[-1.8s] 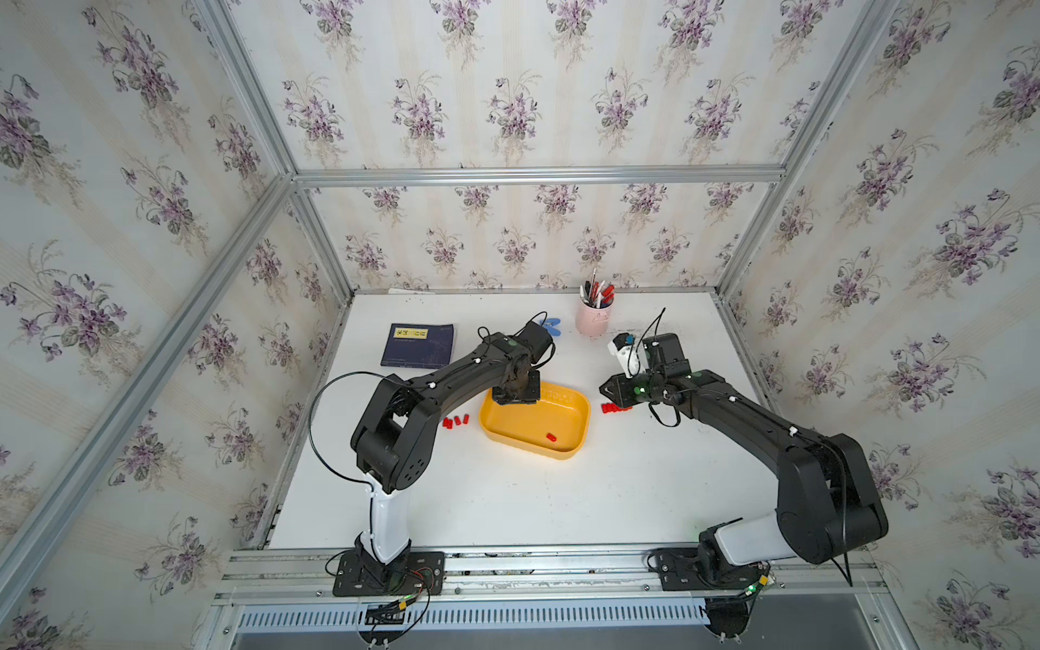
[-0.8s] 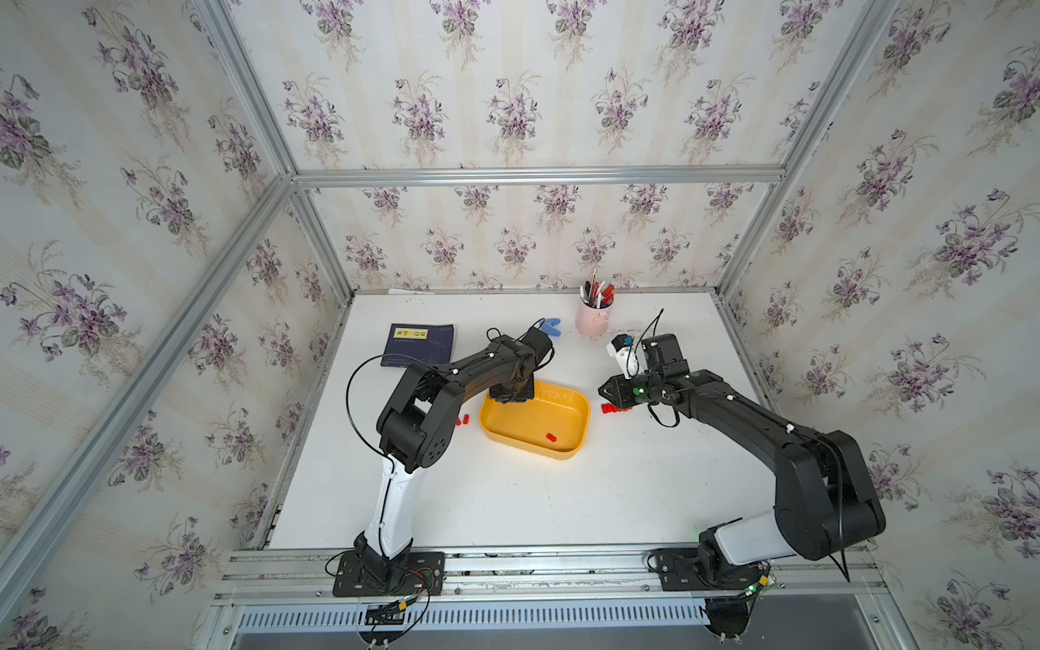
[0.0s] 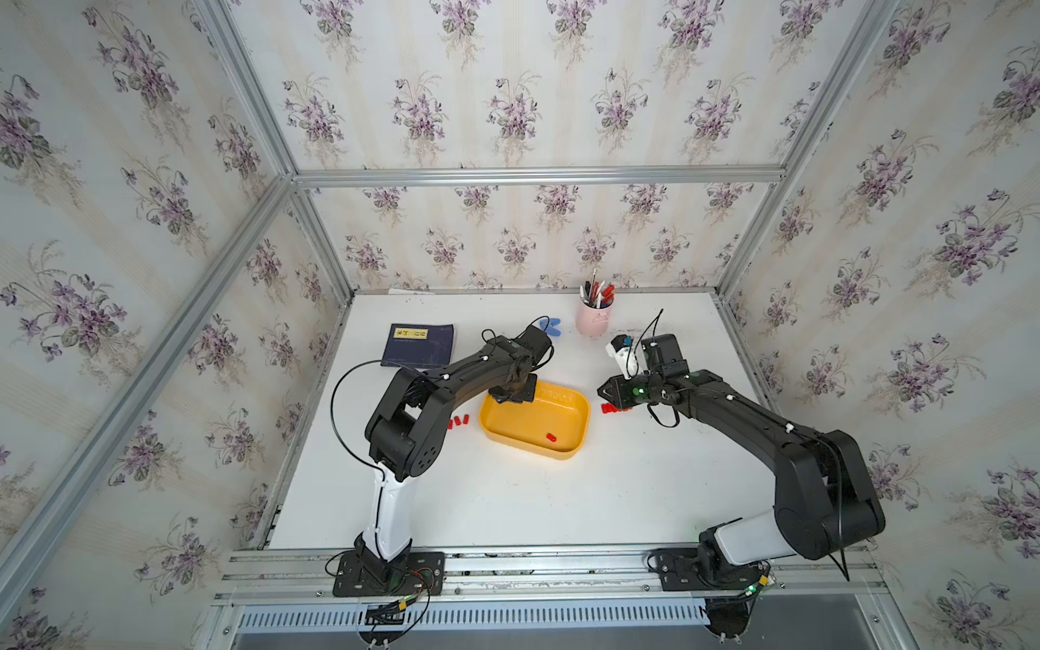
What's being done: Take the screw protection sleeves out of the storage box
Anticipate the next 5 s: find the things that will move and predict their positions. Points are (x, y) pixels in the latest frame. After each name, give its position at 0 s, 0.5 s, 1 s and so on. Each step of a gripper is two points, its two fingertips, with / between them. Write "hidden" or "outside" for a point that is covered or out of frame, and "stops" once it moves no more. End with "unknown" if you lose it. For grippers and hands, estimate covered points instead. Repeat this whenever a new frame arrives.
robot's left gripper: (511, 395)/(515, 396) (525, 404)/(529, 407) (526, 407)/(531, 414) (520, 372)/(533, 387) (461, 359)/(482, 362) (449, 374)/(472, 374) (451, 378)/(474, 378) (451, 381)/(474, 381) stops
robot's right gripper: (598, 392)/(606, 390) (598, 388)/(605, 386) (597, 387)/(605, 385) (598, 383)/(605, 380) (540, 377)/(546, 369) (520, 398)/(526, 390) stops

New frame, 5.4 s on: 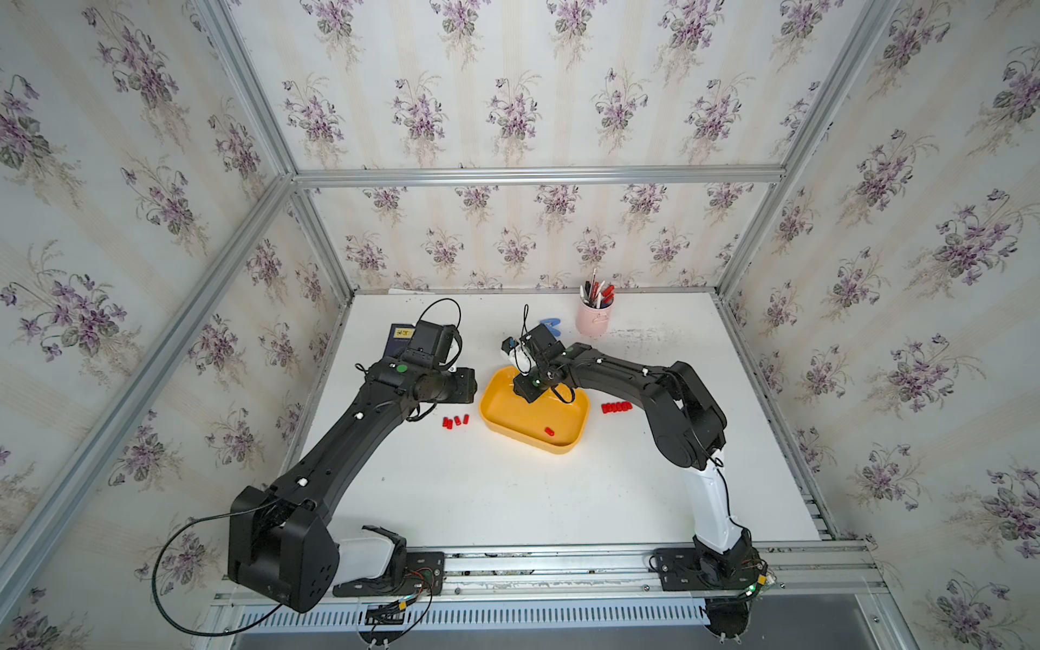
robot's left gripper: (453, 388)/(476, 388) (453, 388)/(476, 388) (453, 391)/(476, 391) (453, 393)/(476, 392) (455, 396)/(478, 396) (465, 398)/(486, 397) stops
robot's right gripper: (516, 391)/(523, 385) (518, 393)/(524, 388) (520, 389)/(521, 388) (524, 388)/(525, 387) (515, 387)/(521, 381) (515, 387)/(521, 381) (514, 382)/(515, 381) (517, 380)/(517, 379) (565, 368)/(566, 368) (626, 393)/(627, 393) (630, 400)/(632, 400)

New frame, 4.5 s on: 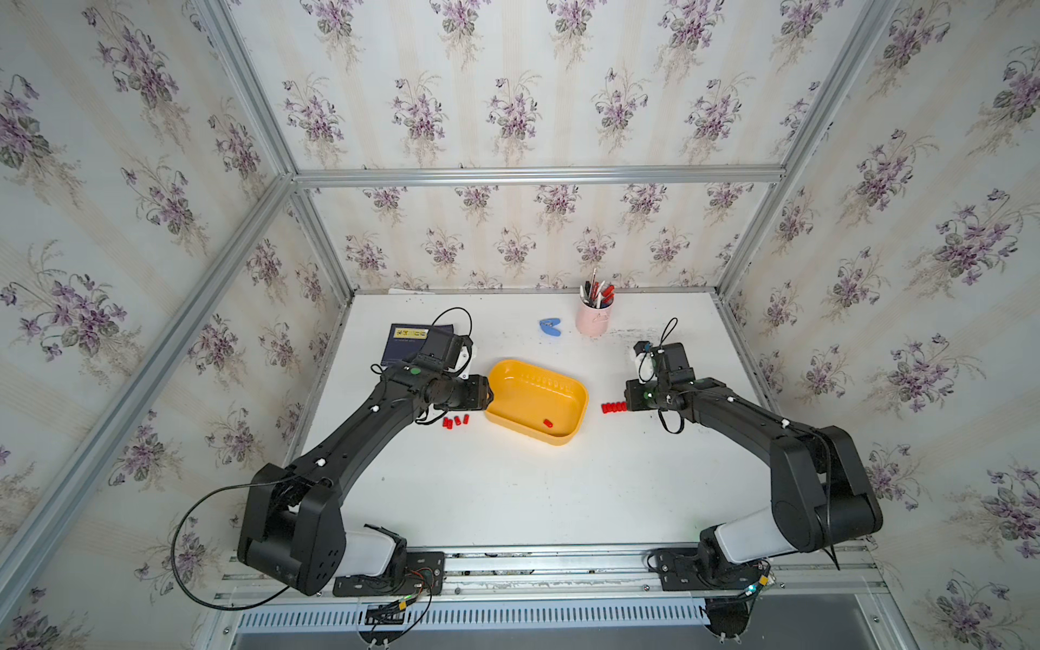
small red sleeve: (548, 422) (548, 422) (548, 422) (548, 422) (548, 422) (548, 422) (554, 420) (562, 417) (567, 400) (540, 388) (520, 395)
robot's left gripper: (471, 399)/(492, 398) (471, 398)/(492, 397) (472, 396)/(493, 396) (474, 397)/(495, 396) (477, 395)/(499, 395) (479, 390)/(501, 392) (485, 391)/(498, 392) (499, 383)/(501, 384) (504, 389)/(505, 389) (499, 394)/(500, 394) (487, 404)/(489, 405)
robot's right gripper: (627, 394)/(629, 394) (630, 400)/(632, 400) (631, 401)/(633, 401) (630, 401)/(636, 400) (633, 387)/(640, 387) (590, 379)/(596, 378) (572, 381)/(577, 380) stops

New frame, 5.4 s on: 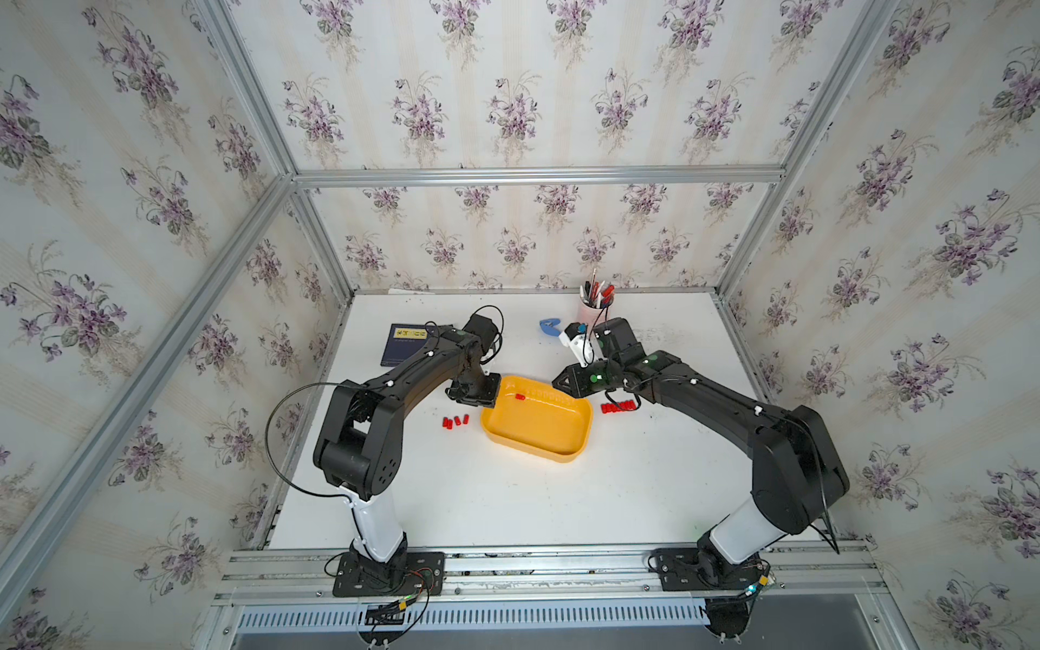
robot's left gripper: (479, 404)/(494, 406) (503, 384)/(521, 395) (523, 385)/(530, 400) (521, 389)/(527, 402) (515, 388)/(522, 401) (519, 385)/(526, 397) (515, 387)/(525, 399) (516, 380)/(528, 391) (512, 379)/(524, 390) (511, 385)/(523, 397) (513, 400)/(523, 414)
robot's right gripper: (553, 385)/(559, 383) (563, 372)/(569, 371) (573, 369)/(579, 368) (573, 372)/(579, 371) (572, 374)/(578, 373) (573, 377)/(578, 376) (591, 402)/(600, 404) (585, 417)/(594, 421) (580, 413)/(585, 415) (582, 405)/(586, 406) (589, 404)/(594, 404)

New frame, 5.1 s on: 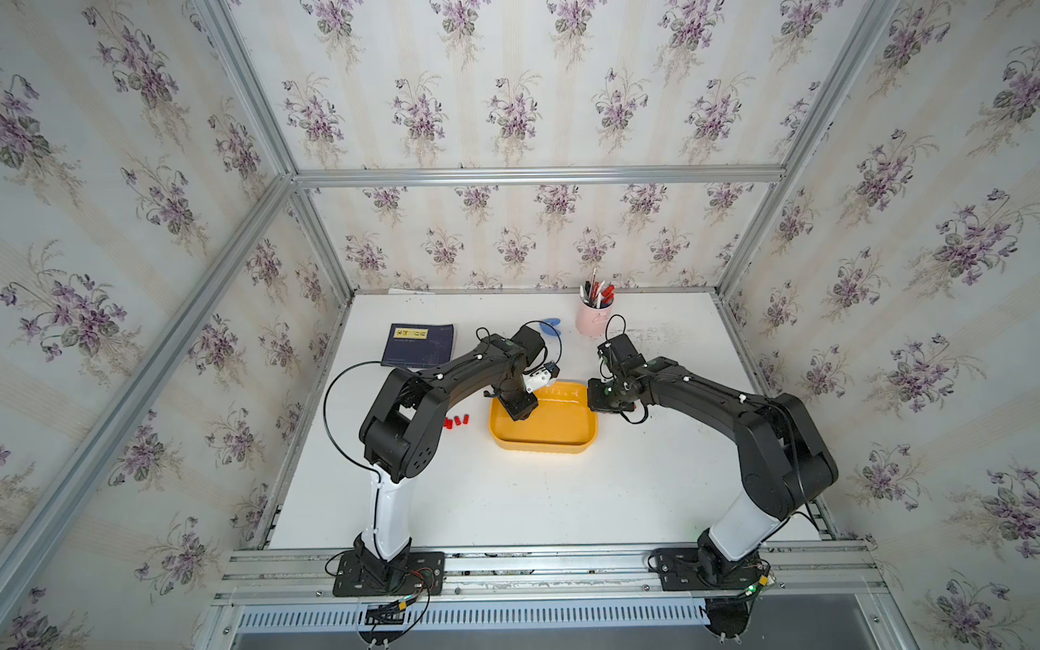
small red sleeve: hidden hidden hidden hidden hidden hidden (455, 413) (440, 422) stops
robot's left gripper: (515, 404)/(525, 418) (511, 403)/(521, 417) (516, 399)/(525, 412) (520, 402)/(523, 407) (513, 398)/(516, 401) (503, 381)/(506, 383) (460, 405)/(463, 406) (439, 417)/(441, 417) stops

